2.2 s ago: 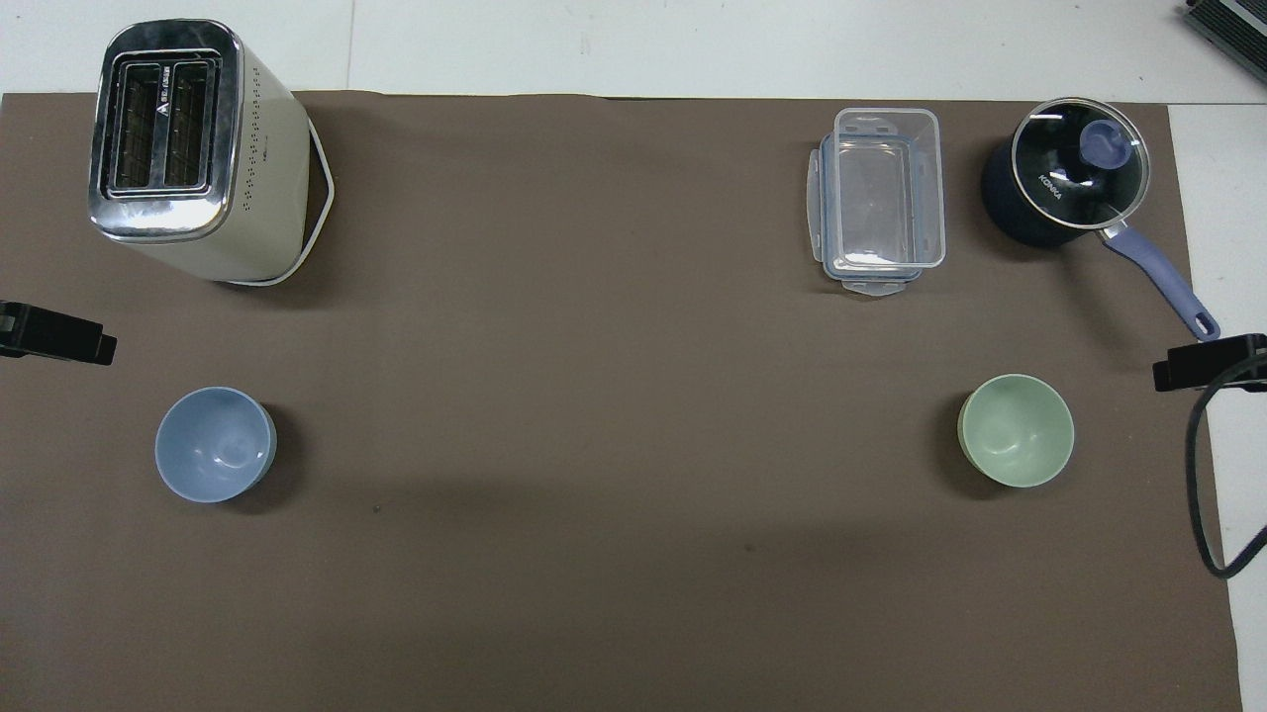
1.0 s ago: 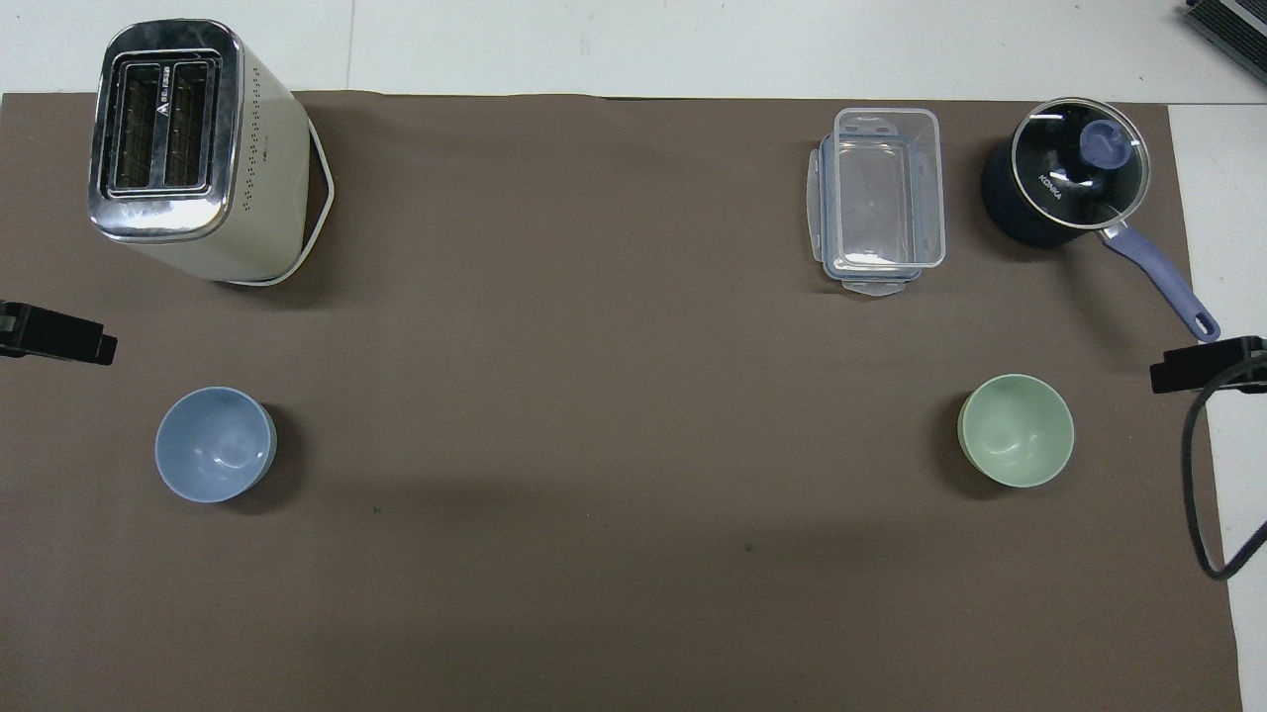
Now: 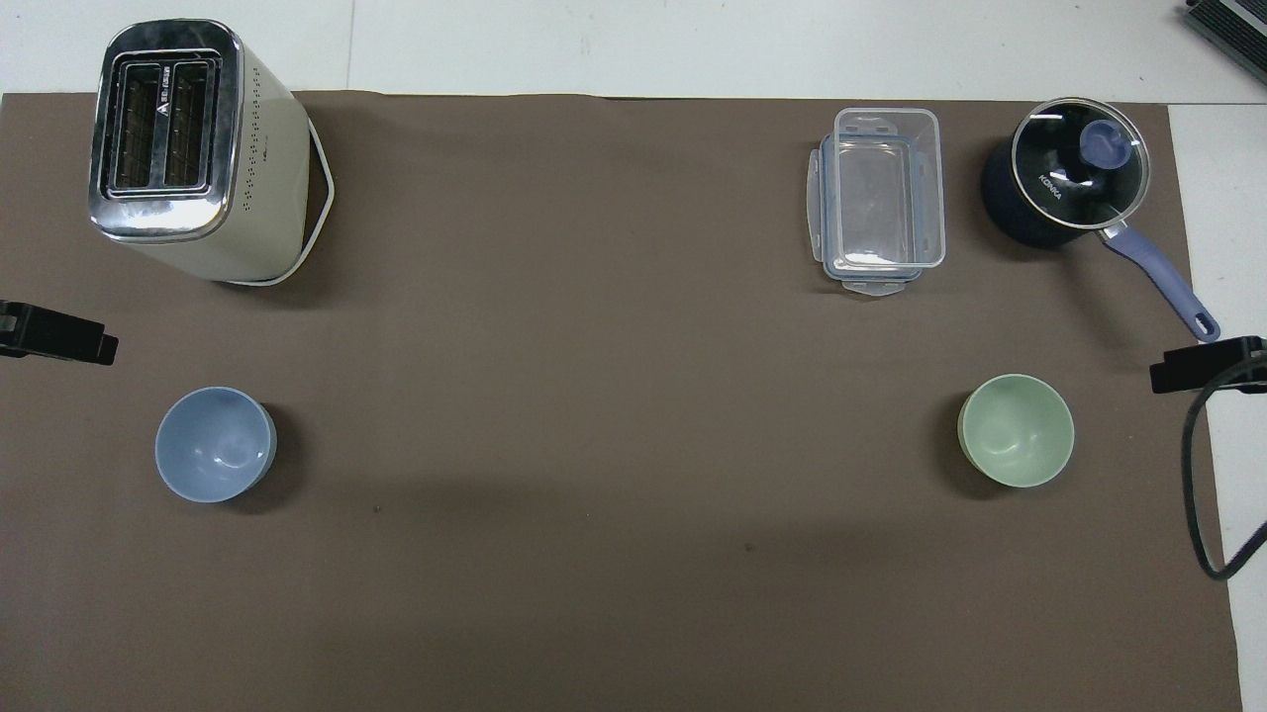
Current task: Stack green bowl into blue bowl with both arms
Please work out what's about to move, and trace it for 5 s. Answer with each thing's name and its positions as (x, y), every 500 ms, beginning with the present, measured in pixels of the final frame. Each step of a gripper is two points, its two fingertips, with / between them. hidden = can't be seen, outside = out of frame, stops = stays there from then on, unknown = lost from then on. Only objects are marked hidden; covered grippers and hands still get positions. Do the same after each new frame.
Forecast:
robot's left gripper: (91, 347)/outside (92, 348)/outside (92, 348)/outside (86, 348)/outside (82, 348)/outside (87, 347)/outside (93, 349)/(3, 342) (91, 382)/(21, 374) (118, 410)/(70, 404) (163, 434)/(129, 432) (166, 434)/(160, 434)

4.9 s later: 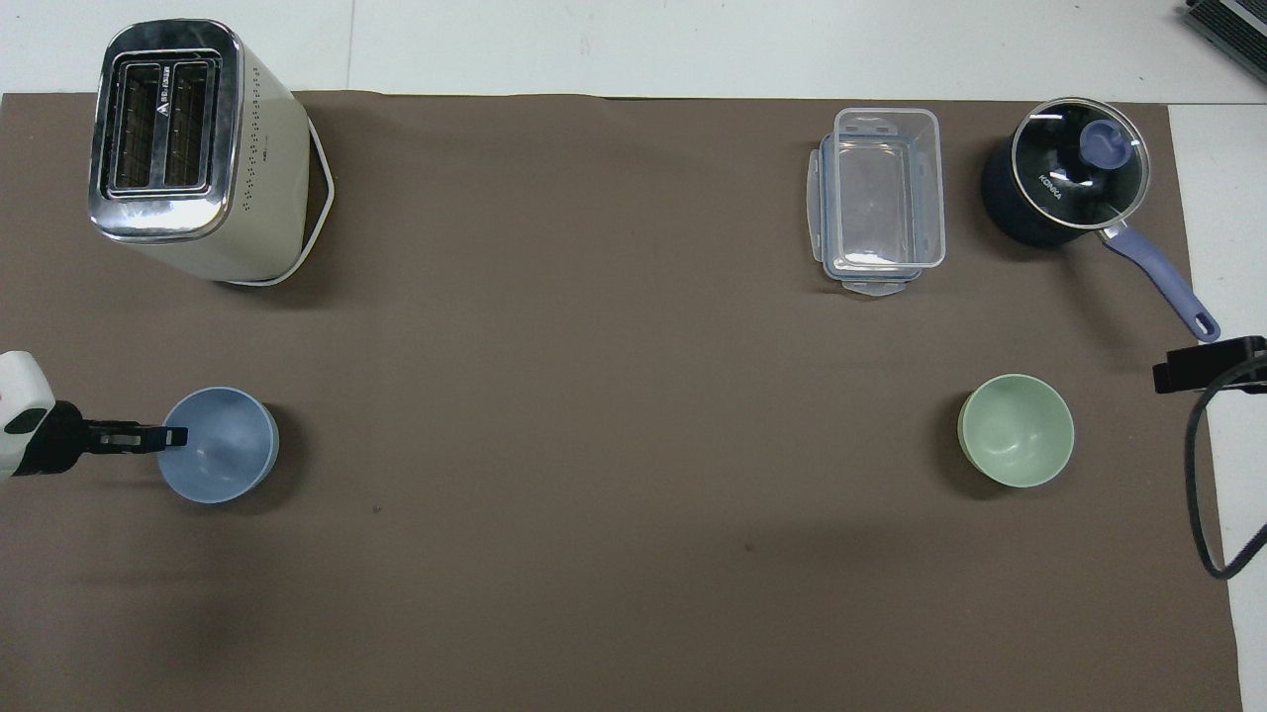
blue bowl: (218, 445) (229, 435) (281, 424) (442, 412) (549, 430) (610, 456) stops
robot's left gripper: (170, 435)/(154, 433) (159, 430)/(157, 429) (218, 414)/(216, 414) (385, 407)/(382, 407) (504, 431)/(502, 431) (557, 454)/(554, 455) (570, 454)/(539, 456) (528, 431)/(452, 433) (366, 376)/(278, 369) (218, 307)/(110, 292) (172, 285)/(58, 268)
robot's right gripper: outside/(1166, 377) outside/(1166, 377) outside/(1167, 377) outside/(1168, 378) outside/(1168, 378) outside/(1169, 379) outside/(1173, 381) (1228, 371)/(1125, 374) (1153, 372)/(1065, 377) (1124, 389)/(1046, 393) (1103, 405)/(1030, 409)

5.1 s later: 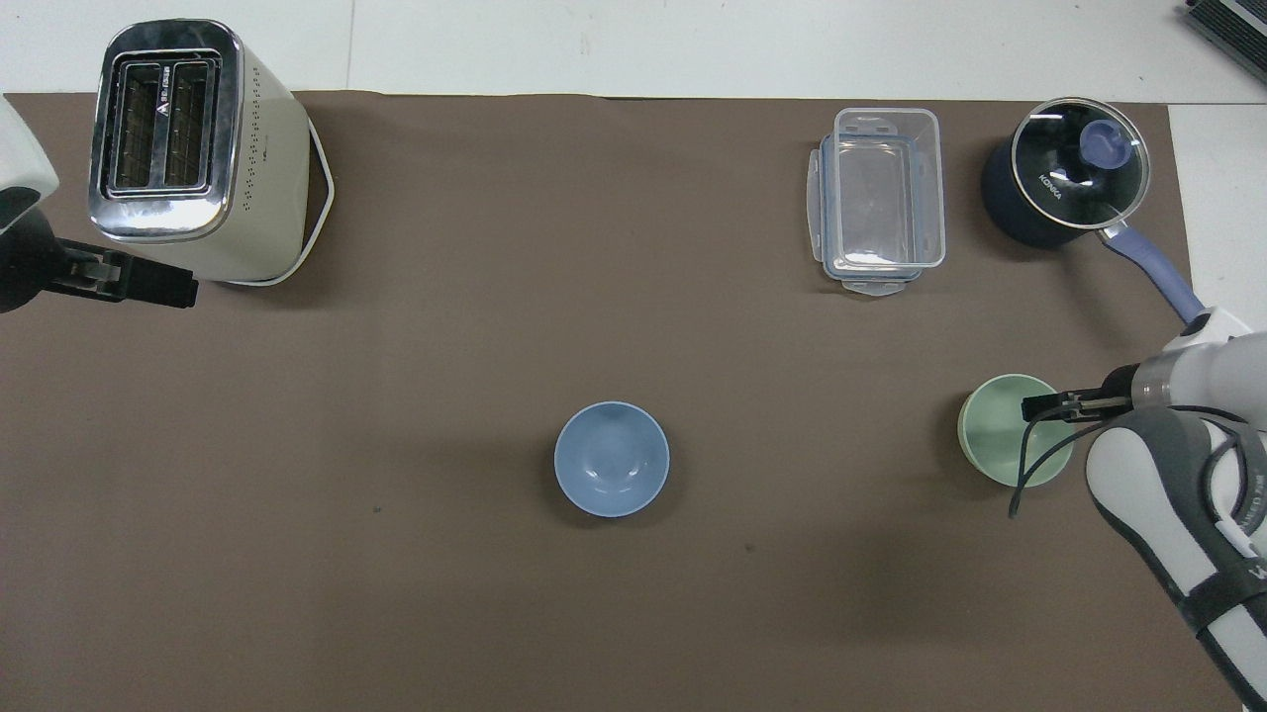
green bowl: (1016, 429) (1016, 429) (1015, 429) (1004, 407) (1022, 393) (980, 383) (851, 381) (731, 399) (636, 417) (614, 438) (614, 449)
robot's left gripper: (176, 288)/(62, 270) (177, 311)/(64, 294) (175, 318)/(62, 301) (171, 323)/(57, 306) (166, 323)/(53, 307) (149, 331)/(35, 317) stops
robot's right gripper: (1100, 405)/(1029, 409) (1096, 408)/(1027, 411) (1069, 410)/(1044, 411) (1058, 405)/(1055, 405) (1087, 387)/(1084, 387) (1041, 369)/(1037, 370) (909, 378)/(905, 378) (762, 400)/(759, 400) (699, 419)/(695, 419) (676, 442)/(672, 442) (674, 451)/(670, 451)

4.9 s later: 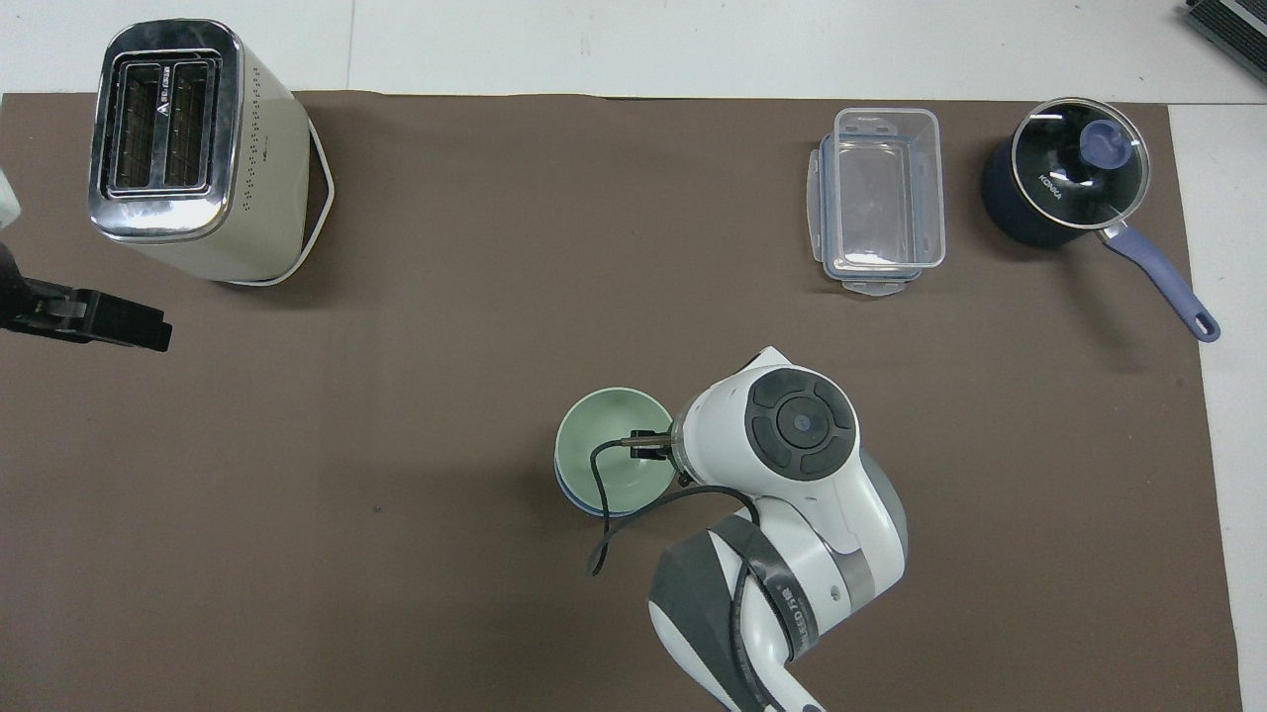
robot's right gripper: (678, 450)/(674, 450) (669, 450)/(665, 450) (671, 453)/(667, 453) (672, 458)/(668, 458) (669, 461)/(666, 461) (668, 462)/(664, 462) (686, 456)/(641, 456) (734, 412)/(657, 407) (854, 357)/(770, 348) (1015, 357)/(921, 348) (1110, 381)/(1014, 371)

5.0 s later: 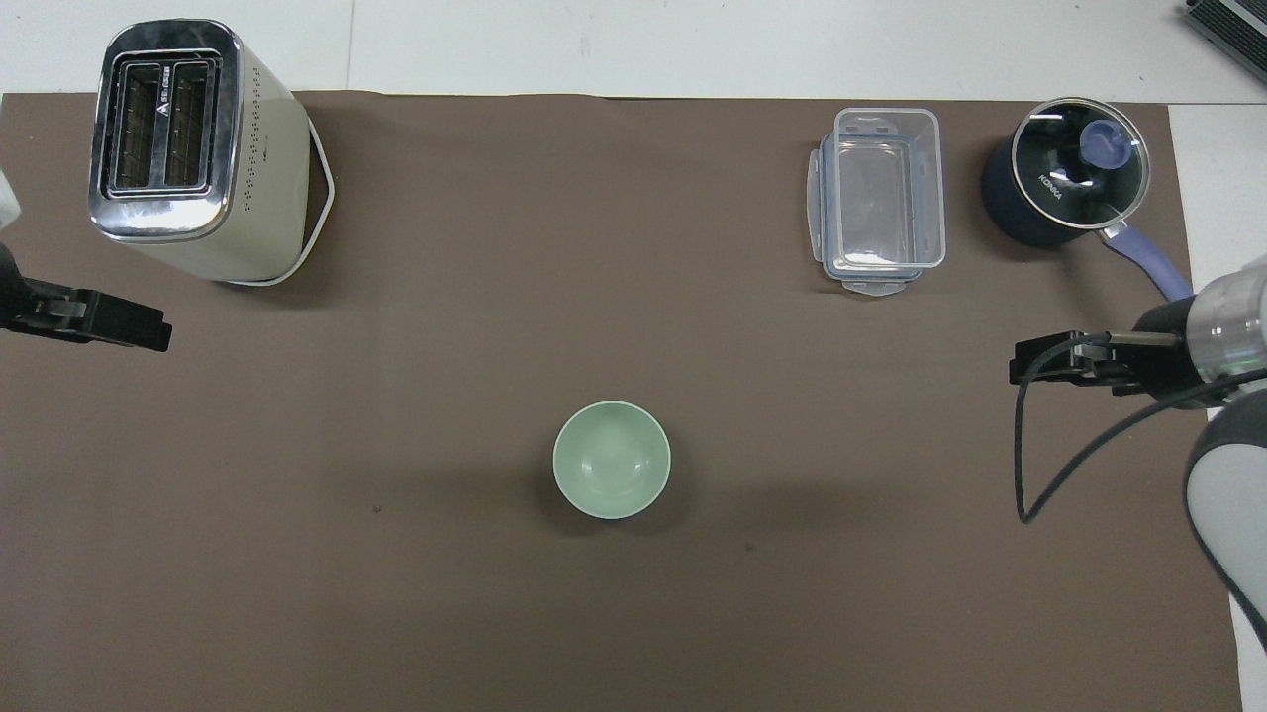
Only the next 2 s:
robot's right gripper: (1114, 381)/(1018, 371) (1182, 362)/(1078, 348) outside/(1156, 344) outside/(1155, 353) unknown

